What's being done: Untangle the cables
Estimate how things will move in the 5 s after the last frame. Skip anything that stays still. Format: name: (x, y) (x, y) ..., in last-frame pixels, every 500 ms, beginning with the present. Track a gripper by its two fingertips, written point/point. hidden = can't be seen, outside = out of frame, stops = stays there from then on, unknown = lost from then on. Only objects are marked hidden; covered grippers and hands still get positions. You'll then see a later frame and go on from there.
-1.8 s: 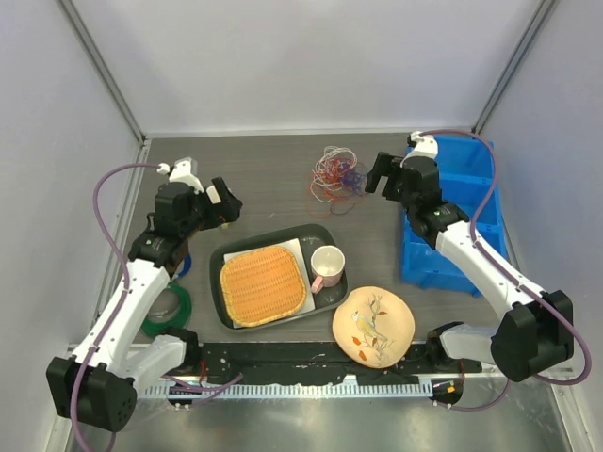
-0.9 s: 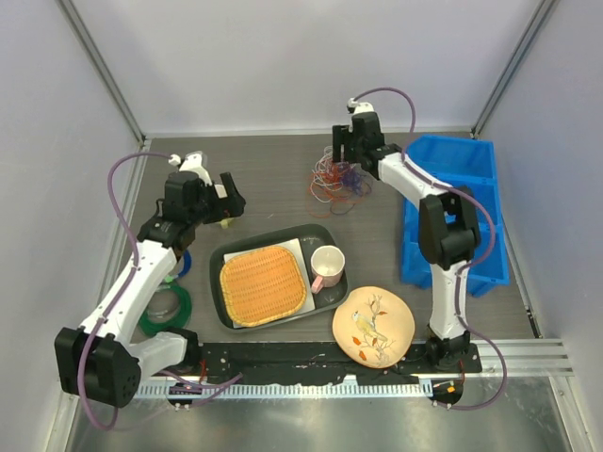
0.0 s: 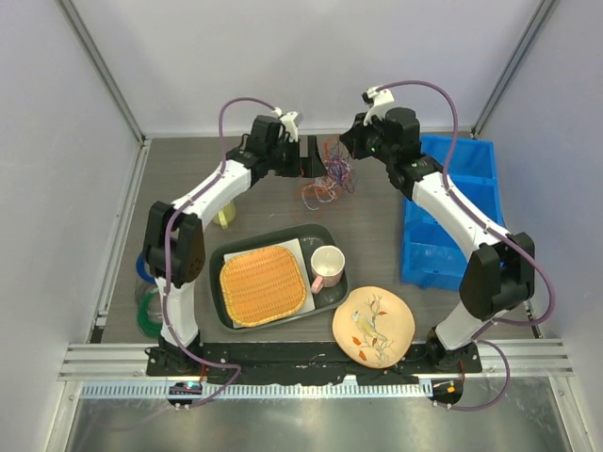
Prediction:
red cable: (330, 165) (330, 166) (308, 167) (286, 167) (281, 163) (281, 158) (299, 137) (331, 87) (333, 77) (320, 102) (329, 100)
white cable: (323, 185) (323, 185) (322, 184) (321, 183) (320, 184) (318, 186) (316, 181) (324, 155) (316, 159) (297, 187) (295, 191)
orange cable: (326, 190) (328, 190) (328, 196) (328, 202) (327, 203) (326, 203) (315, 204) (314, 198) (321, 197) (322, 202) (322, 202)
short purple cable: (340, 173) (342, 176) (337, 187) (331, 199) (330, 202) (330, 202) (331, 200) (331, 197) stops
long purple cable: (341, 175) (343, 179) (338, 191) (334, 203) stops
robot's left gripper: (301, 171)/(326, 171) (321, 170)/(331, 171) (299, 171)/(300, 171) (249, 139)/(249, 139) (261, 144)/(262, 144) (264, 143)/(265, 143) (241, 142)/(274, 142) (255, 144)/(287, 147) (272, 148)/(301, 157) (285, 155)/(311, 163) (301, 160)/(313, 164)
robot's right gripper: (342, 138)/(343, 138) (340, 146)/(340, 146) (359, 148)/(361, 148) (378, 151)/(384, 151) (315, 178)/(331, 162) (281, 173)/(292, 155) (307, 141)/(308, 141) outside (321, 37)/(321, 37) (306, 97)/(307, 97) (312, 83)/(312, 83)

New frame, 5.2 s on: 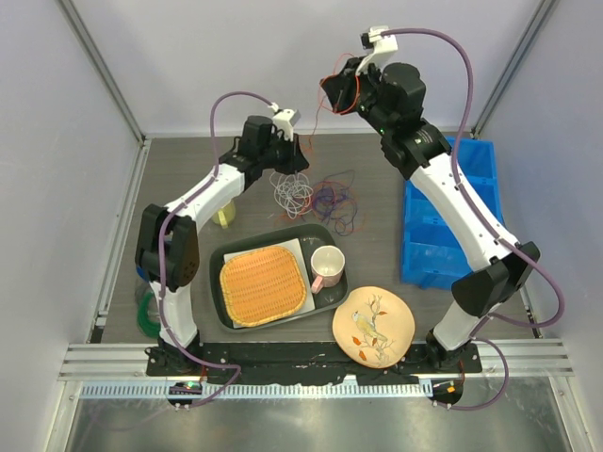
red cable: (334, 101) (325, 122) (389, 103) (429, 99) (438, 122) (447, 145) (446, 150) (433, 186) (432, 198) (431, 196) (427, 185)
robot's left gripper: (307, 164)/(307, 164) (263, 138)/(264, 138) (275, 155)/(300, 161) (263, 164)/(291, 169) (246, 176)/(277, 179) (243, 176)/(274, 179) (243, 177)/(274, 180) (246, 179)/(277, 181) (246, 208)/(275, 208) (240, 204)/(271, 204) (238, 203)/(268, 202)
robot's right gripper: (323, 82)/(324, 82) (375, 104)/(375, 104) (395, 87)/(396, 87) (452, 62)/(453, 62) (469, 89)/(470, 89) (459, 102)/(481, 110) (460, 82)/(486, 91) (455, 93)/(480, 102) (423, 178)/(445, 182) (418, 187)/(440, 187) (432, 199)/(452, 203)

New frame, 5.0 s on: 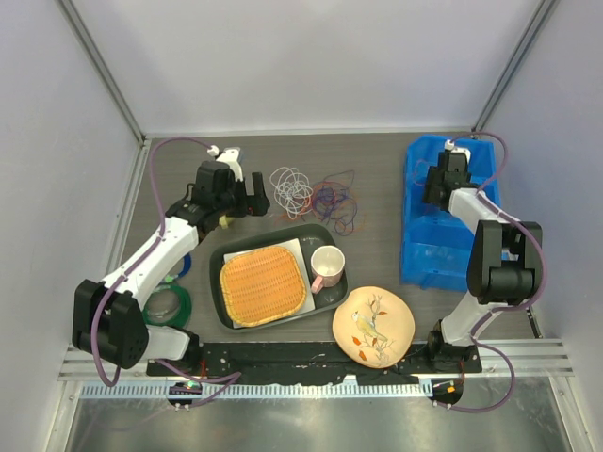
red cable: (427, 184) (428, 176) (431, 160) (434, 150) (430, 160) (427, 167) stops
short purple cable: (332, 194) (332, 194) (332, 194) (332, 194) (332, 194) (332, 194) (331, 195) (327, 190) (329, 167) (333, 180) (327, 176)
long purple cable: (335, 206) (335, 206) (335, 206) (335, 206) (335, 206) (335, 207) (335, 208) (332, 202) (338, 186) (341, 196) (339, 197)
robot's left gripper: (237, 203)/(268, 203) (237, 203)/(268, 203) (237, 203)/(268, 203) (236, 202)/(267, 201) (242, 208)/(271, 207) (243, 207)/(273, 206) (244, 209)/(273, 208) (247, 209)/(276, 208) (276, 196)/(302, 196) (288, 180)/(314, 183) (299, 182)/(303, 183)
robot's right gripper: (431, 199)/(451, 203) (431, 201)/(431, 201) (444, 146)/(444, 146) (450, 132)/(461, 138) (358, 139)/(388, 135) (323, 183)/(343, 174) (325, 189)/(341, 180) (323, 176)/(323, 175) (336, 141)/(336, 141) (340, 158)/(340, 158) (341, 157)/(342, 156)

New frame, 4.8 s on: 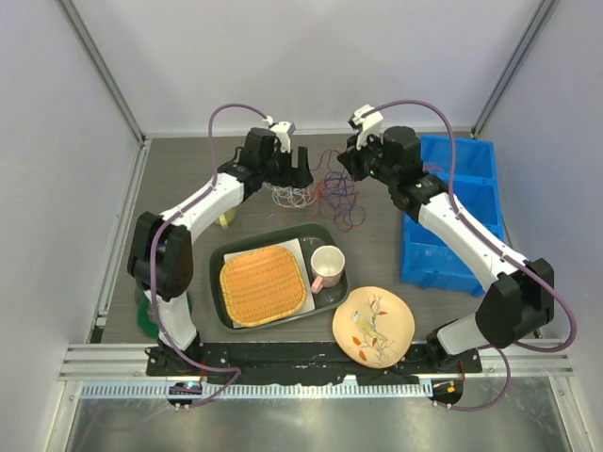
short purple cable: (333, 177) (316, 172) (314, 161) (328, 165) (373, 128) (395, 131) (404, 129) (410, 131) (415, 136) (406, 141) (449, 115)
long purple cable: (340, 195) (338, 201) (336, 206) (335, 206) (338, 205) (347, 208) (348, 211) (350, 212) (347, 211) (338, 207) (340, 210)
robot's left gripper: (288, 176)/(312, 179) (284, 158)/(284, 158) (306, 123)/(307, 123) (319, 135)/(322, 135) (299, 176)/(328, 187) (328, 191)/(352, 202) (362, 186)/(383, 202) (373, 196)/(379, 200) (346, 186)/(346, 186) (305, 178)/(306, 178) (265, 195)/(295, 203)
robot's right gripper: (340, 157)/(340, 157) (333, 163)/(360, 146) (323, 187)/(343, 162) (322, 169)/(322, 168) (372, 131)/(372, 131) (391, 135)/(392, 135) (393, 137)/(393, 137) (395, 138)/(396, 138) (428, 148)/(428, 148) (423, 145)/(423, 145) (415, 122)/(416, 122)

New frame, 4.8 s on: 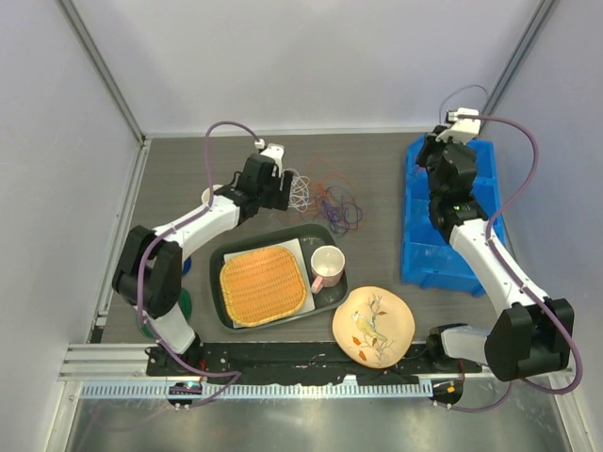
short purple cable: (449, 121) (448, 104) (464, 130) (481, 169) (465, 196) (447, 210) stops
long purple cable: (340, 210) (340, 210) (340, 210) (340, 210) (340, 210) (340, 210) (341, 212) (342, 213) (332, 173) (328, 159) (326, 158)
robot's left gripper: (263, 193)/(287, 198) (261, 193)/(292, 198) (249, 193)/(282, 195) (245, 195)/(278, 197) (245, 196)/(278, 198) (247, 197)/(280, 199) (246, 202)/(278, 202) (246, 203)/(278, 202) (257, 203)/(287, 204) (273, 203)/(299, 208) (281, 179)/(306, 189)
robot's right gripper: (428, 134)/(429, 135) (427, 93)/(427, 94) (466, 130)/(467, 130) (477, 167)/(478, 168) (471, 170)/(487, 180) (396, 168)/(424, 167) (318, 194)/(335, 180) (330, 199)/(331, 199) (332, 135)/(333, 135) (338, 96)/(339, 96) (327, 115)/(327, 115)

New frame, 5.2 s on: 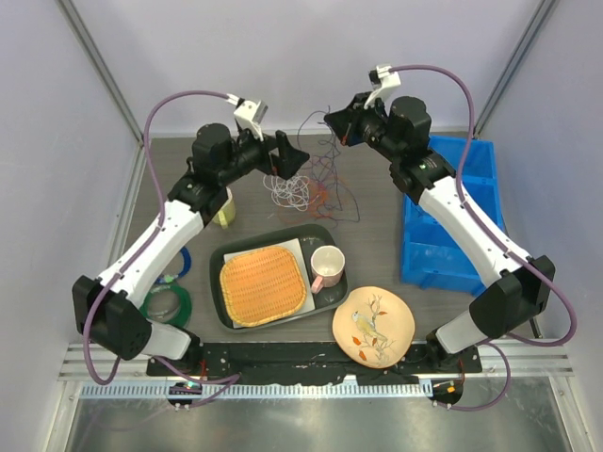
long purple cable: (325, 162) (320, 171) (290, 172) (286, 177) (282, 179) (289, 159) (303, 112) (307, 118) (310, 112) (363, 107) (415, 121)
robot's left gripper: (282, 142)/(309, 155) (298, 143)/(298, 144) (265, 127)/(265, 127) (269, 136)/(270, 136) (272, 135)/(272, 135) (252, 129)/(281, 137) (281, 175)/(302, 183) (319, 164)/(338, 170) (327, 141)/(328, 141) (291, 167)/(292, 167) (306, 158)/(307, 158)
robot's right gripper: (326, 118)/(326, 118) (319, 134)/(323, 133) (313, 166)/(334, 150) (287, 172)/(299, 149) (255, 174)/(268, 158) (285, 135)/(286, 135) (308, 66)/(308, 66) (302, 77)/(302, 77) (298, 78)/(299, 78) (422, 68)/(423, 68) (471, 104)/(471, 104)

